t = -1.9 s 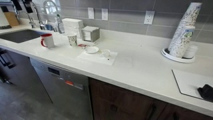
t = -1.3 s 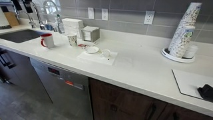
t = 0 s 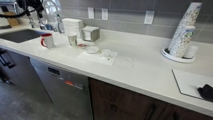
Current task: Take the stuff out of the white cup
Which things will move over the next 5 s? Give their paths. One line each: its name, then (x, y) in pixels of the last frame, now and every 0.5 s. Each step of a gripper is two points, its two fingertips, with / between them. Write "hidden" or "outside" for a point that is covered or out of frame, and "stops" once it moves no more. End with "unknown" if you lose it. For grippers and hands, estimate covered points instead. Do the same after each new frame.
white mug with red handle: (48, 41) (48, 41) (48, 41) (48, 41) (48, 41) (48, 41) (48, 41) (48, 41) (48, 40) (48, 40) (49, 34)
gripper: (42, 18)/(30, 16) (39, 18)/(27, 16) (39, 18)/(27, 16) (38, 18)/(27, 16) (35, 25)/(24, 23) (38, 32)/(29, 31) (43, 34)/(34, 33) (44, 36)/(38, 36) (43, 37)/(41, 38) (43, 38)/(42, 38) (46, 30)/(46, 30)

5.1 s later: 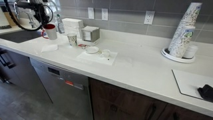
white mug with red handle: (50, 32) (50, 30) (40, 27) (36, 25) (34, 23) (31, 21) (31, 20) (32, 21) (33, 25) (34, 32) (40, 38)
small creamer cup: hidden hidden hidden hidden hidden hidden (62, 50) (64, 52) (66, 54) stops
gripper: (47, 28)/(46, 27) (47, 26)/(46, 25) (37, 23)/(36, 23) (35, 20)/(34, 19) (32, 22)/(31, 21) (31, 21)/(30, 20) (31, 18)/(30, 17) (34, 23)/(33, 23) (30, 22)/(29, 21) (31, 28)/(30, 28) (37, 34)/(36, 34)

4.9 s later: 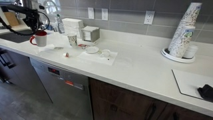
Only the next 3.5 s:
white mug with red handle: (40, 38) (41, 38) (43, 37) (44, 38) (44, 40) stops
gripper: (36, 33)/(35, 33) (39, 36)/(38, 36) (40, 33)/(39, 33) (40, 33)/(39, 34) (41, 36)/(40, 36) (42, 36)/(38, 36) (39, 26)/(28, 25) (37, 26)/(23, 25)

